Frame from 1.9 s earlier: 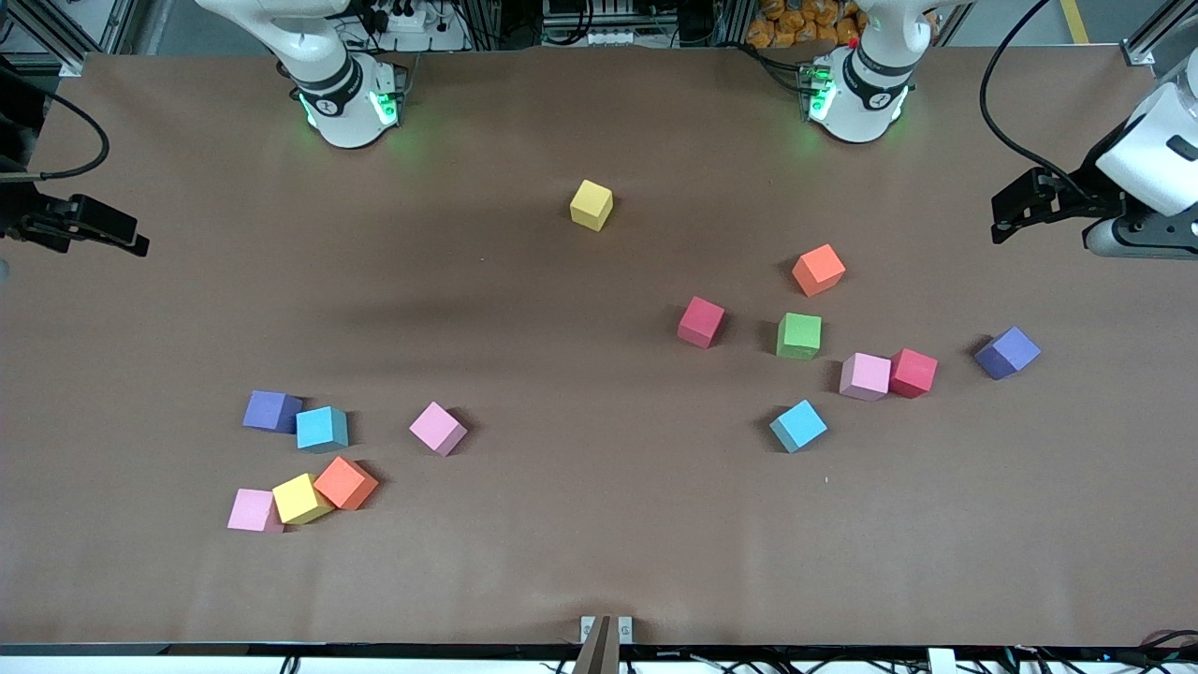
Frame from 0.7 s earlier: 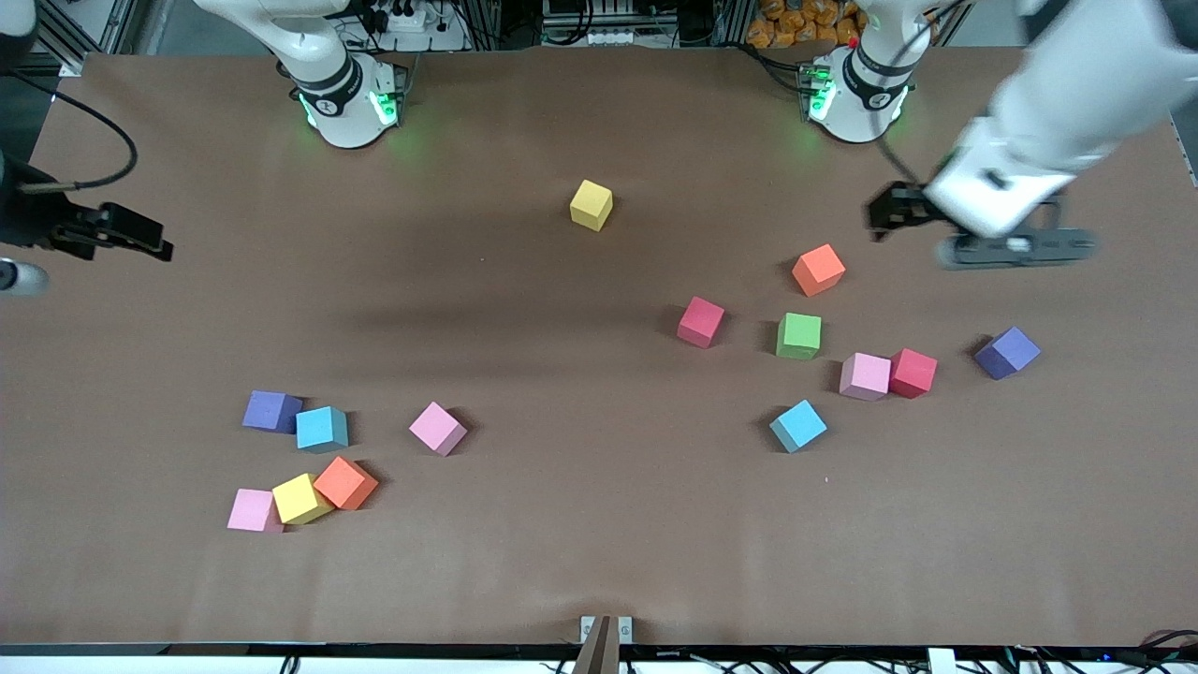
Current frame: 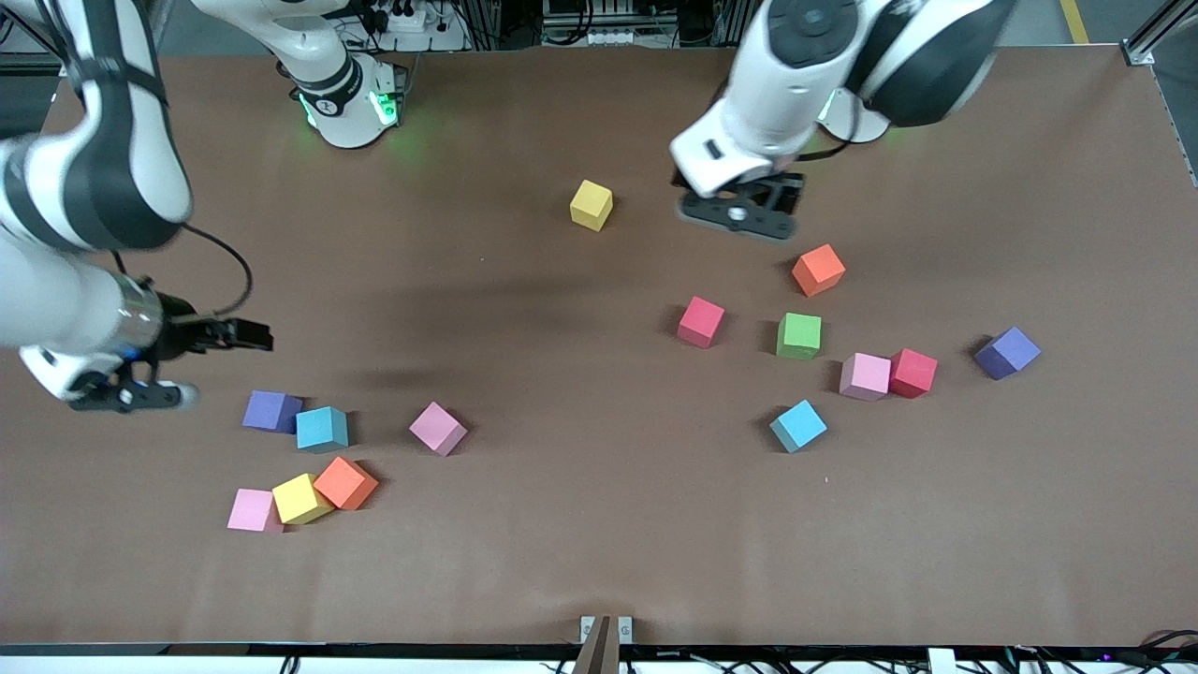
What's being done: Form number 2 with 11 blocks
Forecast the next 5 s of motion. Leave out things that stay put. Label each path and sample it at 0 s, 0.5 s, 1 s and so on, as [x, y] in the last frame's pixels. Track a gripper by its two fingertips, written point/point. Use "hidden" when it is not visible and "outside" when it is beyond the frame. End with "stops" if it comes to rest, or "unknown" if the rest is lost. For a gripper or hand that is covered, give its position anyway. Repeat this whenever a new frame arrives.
light blue cube: [322, 429] [322, 429] [322, 429] [322, 429] [322, 429] [321, 432] [324, 437] [326, 407] [331, 356] [327, 315] [352, 301]
robot's left gripper: [691, 198]/[755, 214] [616, 170]/[669, 194] [583, 152]/[627, 179] [580, 167]/[625, 182] [568, 180]/[612, 193] [569, 187]/[612, 200] [571, 191]/[611, 203] [575, 200]/[601, 206] [567, 197]/[594, 195] [558, 188]/[584, 185] [552, 184]/[578, 181]
robot's right gripper: [209, 347]/[270, 344] [262, 406]/[317, 402] [286, 432]/[338, 423] [293, 432]/[342, 423] [293, 436]/[341, 427] [303, 436]/[333, 430] [308, 443]/[337, 433] [309, 413]/[338, 399] [314, 362]/[343, 346] [309, 321]/[339, 302] [321, 301]/[350, 282]

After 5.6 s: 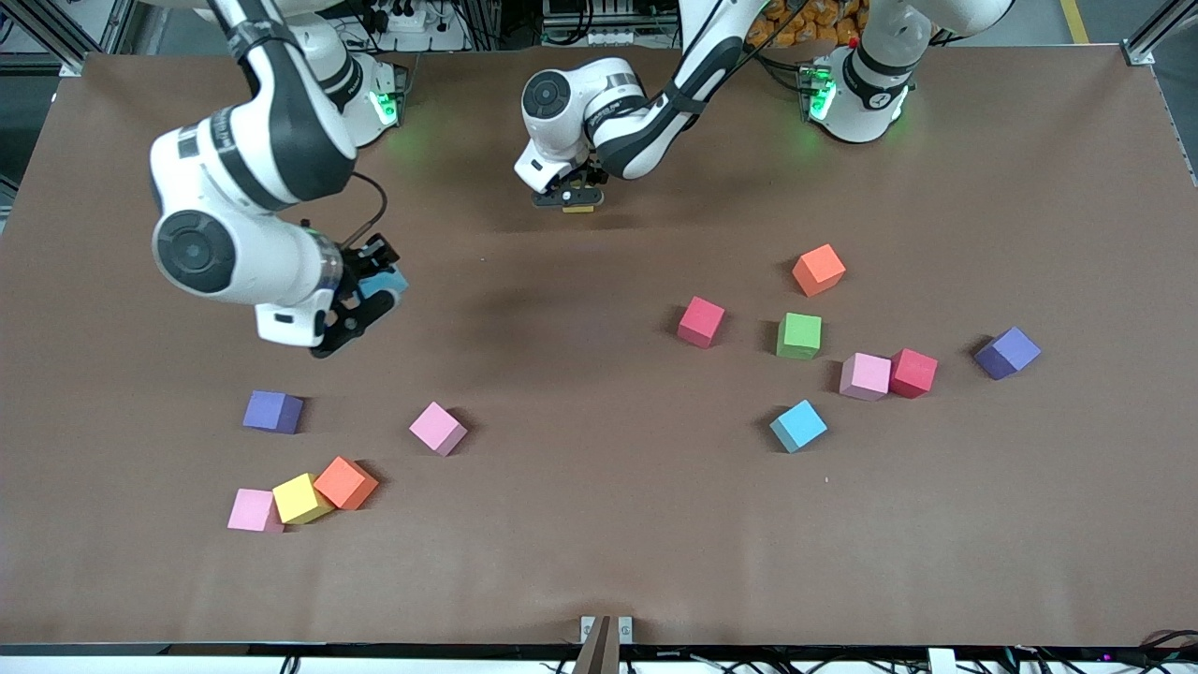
light blue cube: [382, 285] [434, 259] [455, 241] [447, 234] [449, 228] [491, 217] [518, 207] [536, 199] [541, 206] [547, 202] [550, 199]
robot's left gripper: [563, 187]/[589, 186] [569, 187]/[595, 185] [571, 187]/[599, 185] [559, 175]/[604, 172] [590, 188]/[641, 179] [680, 251]/[735, 247] [748, 274]/[800, 265] [790, 276]/[837, 257] [810, 277]/[853, 257] [808, 274]/[850, 254] [803, 271]/[845, 250]
robot's right gripper: [363, 288]/[391, 267] [417, 268]/[442, 244] [437, 255]/[457, 229] [419, 257]/[435, 227] [438, 254]/[448, 224] [495, 233]/[499, 205] [508, 226]/[512, 200] [534, 209]/[539, 185] [540, 218]/[544, 194] [546, 211]/[551, 189] [549, 210]/[554, 188]

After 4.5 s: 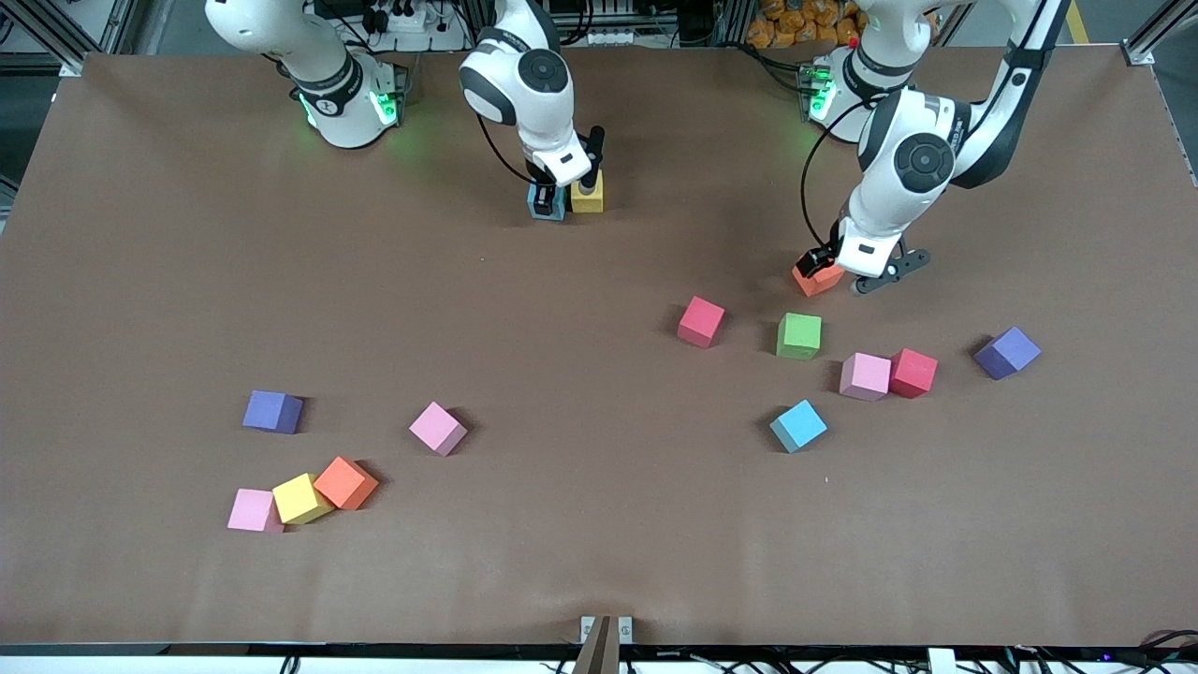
orange cube: [818, 270] [818, 270] [818, 270] [818, 271] [816, 277] [762, 260] [729, 245] [707, 228] [715, 230] [701, 220] [686, 210]
robot's left gripper: [809, 275]/[851, 254] [803, 271]/[845, 250] [797, 273]/[838, 253] [796, 273]/[833, 256] [805, 276]/[832, 268] [747, 252]/[776, 254] [718, 231]/[746, 239] [699, 212]/[724, 224] [711, 216]/[731, 234] [707, 217]/[724, 238] [701, 209]/[711, 233]
robot's right gripper: [546, 212]/[551, 189] [549, 210]/[554, 188] [552, 208]/[557, 186] [554, 206]/[560, 184] [557, 205]/[562, 183] [557, 208]/[567, 174] [558, 201]/[568, 164] [531, 221]/[551, 182] [469, 296]/[505, 259] [425, 376]/[467, 341] [409, 424]/[451, 389]

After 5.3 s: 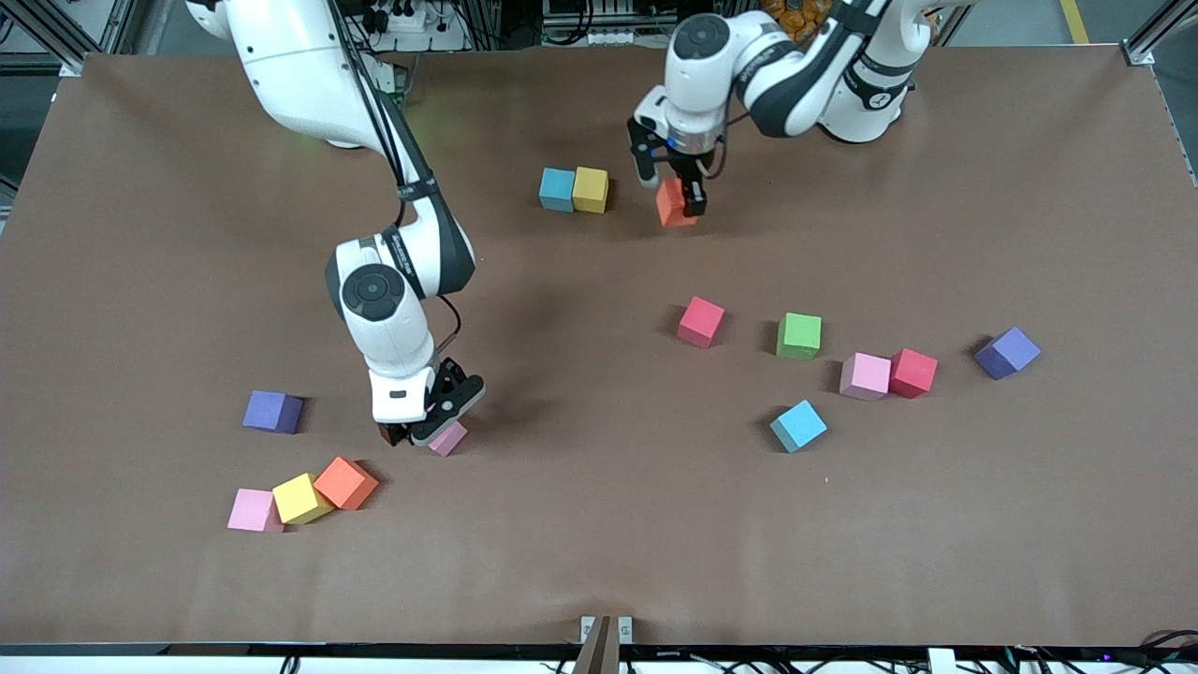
orange cube: [678, 204] [660, 187] [647, 192] [637, 197] [634, 194] [627, 191] stops
pink cube: [438, 429] [438, 429] [438, 429] hidden hidden [483, 404] [499, 387] [514, 351] hidden hidden hidden
robot's left gripper: [681, 191]/[688, 215] [663, 168]/[667, 192] [651, 182]/[655, 206] [641, 188]/[643, 212] [638, 182]/[638, 206] [632, 180]/[632, 204] [630, 179]/[630, 204] [627, 170]/[626, 208] [640, 180]/[643, 219] [664, 174]/[678, 213] [740, 204]/[781, 242]
robot's right gripper: [410, 440]/[451, 405] [414, 447]/[452, 411] [417, 455]/[454, 418] [431, 453]/[455, 429] [440, 449]/[462, 426] [468, 425]/[494, 408] [495, 396]/[524, 383] [513, 358]/[544, 348] [526, 332]/[558, 327] [534, 322]/[565, 320] [568, 295]/[597, 295]

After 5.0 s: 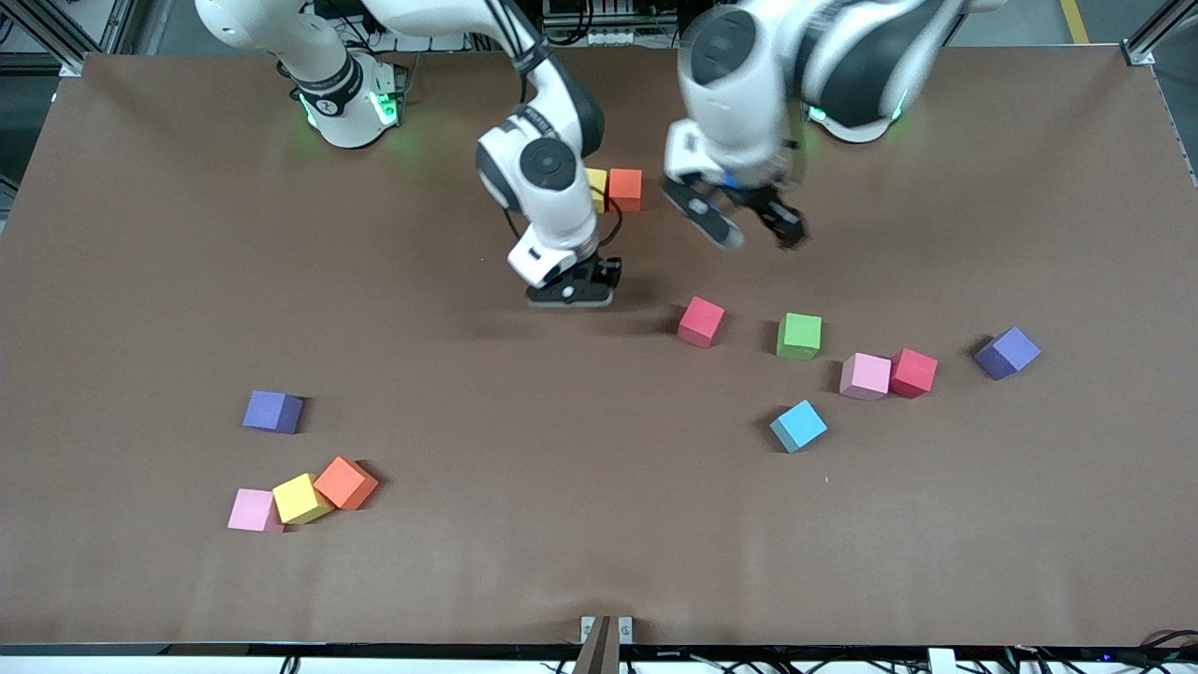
pink cube: hidden [616, 249] [617, 243] [618, 233] [620, 223] [620, 219] [620, 219] [620, 219] [620, 219] [620, 219] hidden
red cube: [700, 322] [700, 322] [700, 322] [700, 322] [700, 322] [700, 322] [700, 322] [699, 323] [691, 325] [669, 318] [644, 294]
robot's left gripper: [746, 209]/[789, 246] [800, 270]/[859, 293] [745, 299]/[801, 312] [697, 316]/[750, 326] [672, 314]/[721, 326] [673, 310]/[721, 323] [671, 308]/[718, 322] [671, 310]/[715, 324] [672, 322]/[702, 331] [636, 311]/[667, 317] [606, 285]/[637, 287]
robot's right gripper: [571, 293]/[600, 293] [595, 261]/[623, 263] [601, 245]/[629, 247] [605, 233]/[632, 236] [605, 228]/[631, 231] [607, 224]/[633, 227] [595, 227]/[640, 232] [571, 253]/[620, 257] [510, 305]/[564, 297] [430, 361]/[482, 339] [388, 412]/[432, 375]

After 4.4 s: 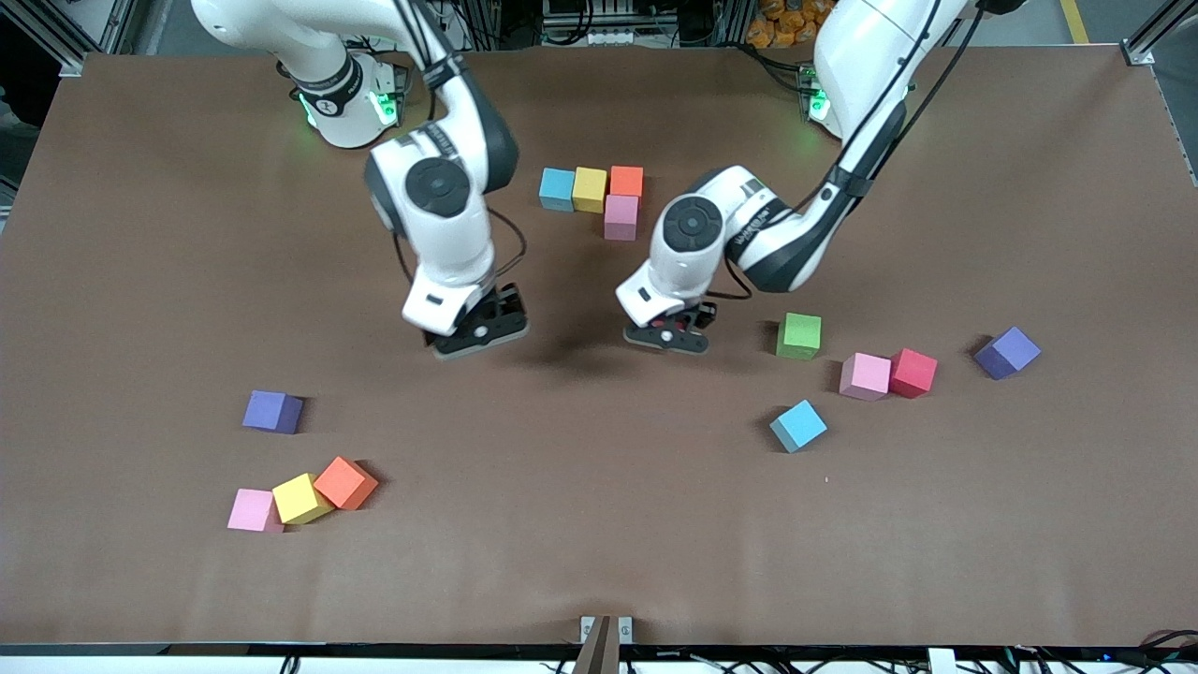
red cube: [676, 324] [650, 300] [625, 276] [619, 259] [618, 252] stops
orange cube: [346, 483] [346, 483] [346, 483] [346, 483] [346, 483] [346, 483] [346, 483] [346, 483] [356, 480] [381, 469] [430, 438]
robot's left gripper: [647, 319]/[679, 325] [611, 290]/[642, 292] [603, 271]/[633, 272] [600, 254]/[630, 256] [602, 247]/[632, 249] [601, 244]/[630, 246] [601, 243]/[630, 245] [602, 243]/[631, 244] [595, 242]/[638, 243] [594, 244]/[641, 244] [622, 271]/[674, 266]
robot's right gripper: [449, 349]/[502, 331] [392, 399]/[438, 365] [374, 452]/[409, 409] [353, 477]/[389, 434] [320, 487]/[359, 446] [318, 494]/[357, 454] [327, 507]/[367, 466] [330, 510]/[369, 470] [338, 505]/[363, 478] [377, 486]/[400, 464] [418, 453]/[442, 433]

